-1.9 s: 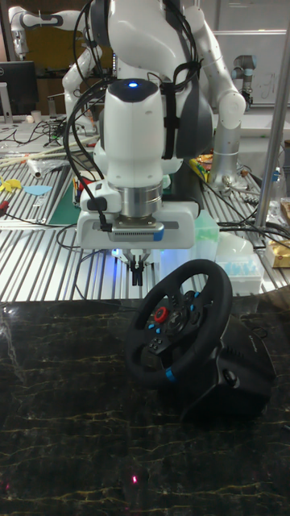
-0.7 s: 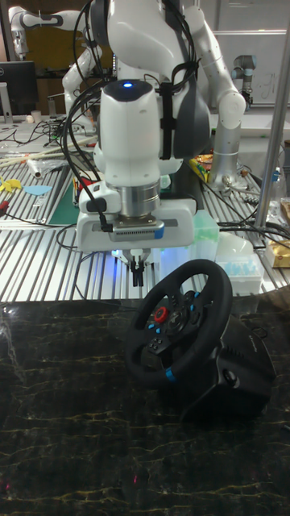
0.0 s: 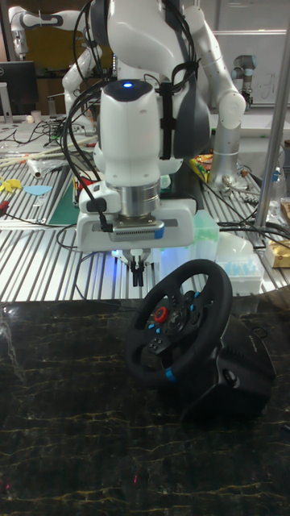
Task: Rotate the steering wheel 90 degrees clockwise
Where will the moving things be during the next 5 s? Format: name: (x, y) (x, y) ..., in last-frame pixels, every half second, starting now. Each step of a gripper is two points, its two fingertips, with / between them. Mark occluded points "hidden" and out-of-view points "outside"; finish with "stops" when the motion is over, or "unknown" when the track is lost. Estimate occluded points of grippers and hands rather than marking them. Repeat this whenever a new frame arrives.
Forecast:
robot gripper: (135, 286)/(141, 286) (135, 287)/(141, 287) (135, 288)/(141, 288) (136, 291)/(142, 291) (139, 297)/(144, 296) (141, 302)/(146, 300) (145, 303)/(150, 301) (146, 306)/(151, 304) (147, 310)/(151, 307) (152, 307)/(156, 304) (156, 307)/(160, 304)

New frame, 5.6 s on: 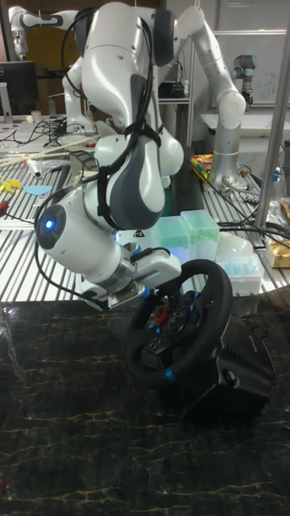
robot gripper: (162, 307)/(165, 304) (168, 304)/(172, 302) (171, 302)/(174, 300) (172, 301)/(175, 298) (173, 299)/(176, 296) (174, 298)/(179, 295) (177, 297)/(184, 293) (180, 295)/(189, 292) (183, 295)/(193, 291) (187, 296)/(195, 292) (190, 297)/(197, 293)

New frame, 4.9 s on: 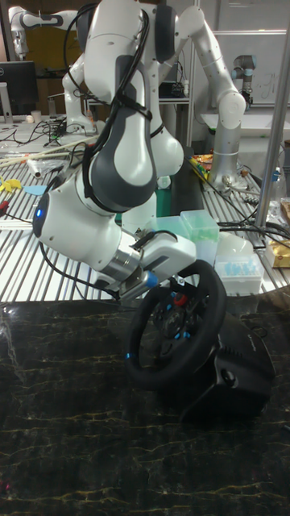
robot gripper: (190, 297)/(197, 293) (192, 299)/(198, 295) (194, 302)/(200, 297) (196, 304)/(202, 300) (198, 302)/(203, 298) (201, 299)/(206, 295) (202, 291)/(209, 287) (200, 285)/(205, 282) (196, 280)/(201, 277) (190, 277)/(194, 274) (183, 274)/(188, 272)

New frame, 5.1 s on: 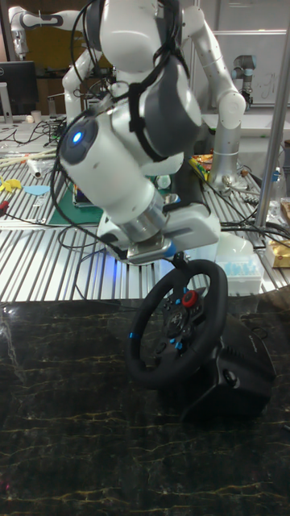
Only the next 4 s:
robot gripper: (182, 273)/(187, 271) (169, 263)/(174, 261) (156, 253)/(162, 252) (144, 242)/(149, 242) (143, 243)/(148, 243) (142, 243)/(148, 243) (141, 244)/(147, 244) (137, 241)/(143, 241) (133, 238)/(139, 238)

